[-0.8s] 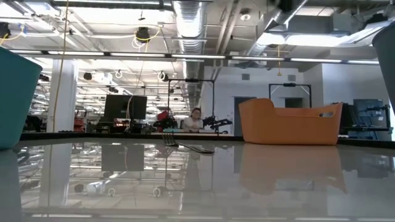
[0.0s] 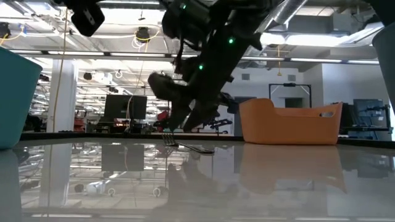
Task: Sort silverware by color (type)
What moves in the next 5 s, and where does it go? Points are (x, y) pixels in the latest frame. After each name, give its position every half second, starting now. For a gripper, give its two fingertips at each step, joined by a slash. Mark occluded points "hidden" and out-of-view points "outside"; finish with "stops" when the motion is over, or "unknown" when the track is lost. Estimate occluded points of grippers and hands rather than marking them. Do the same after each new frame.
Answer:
silver metal fork: (186, 146) (193, 146) (199, 134) (202, 101) hidden hidden hidden hidden hidden hidden hidden
robot's left gripper: outside outside outside (127, 7)/(127, 7) (132, 6)/(132, 6) (139, 4)/(139, 4) (139, 3)/(139, 3) (140, 4)/(140, 4) (150, 8)/(150, 8) outside (106, 11)/(106, 11)
robot's right gripper: (173, 123)/(186, 126) (178, 145)/(191, 146) (196, 154)/(196, 154) (212, 57)/(213, 57) outside outside outside outside outside/(261, 0) (283, 3)/(283, 3) (289, 37)/(289, 37)

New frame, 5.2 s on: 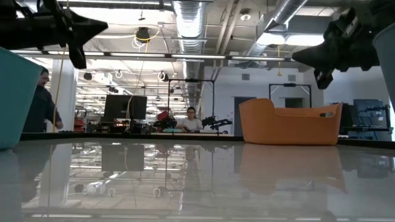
robot's left gripper: (107, 24)/(107, 24) (112, 59)/(112, 59) (109, 79)/(109, 79) (110, 82)/(110, 82) stops
robot's right gripper: (291, 53)/(291, 53) (300, 68)/(300, 68) (304, 79)/(304, 80) stops

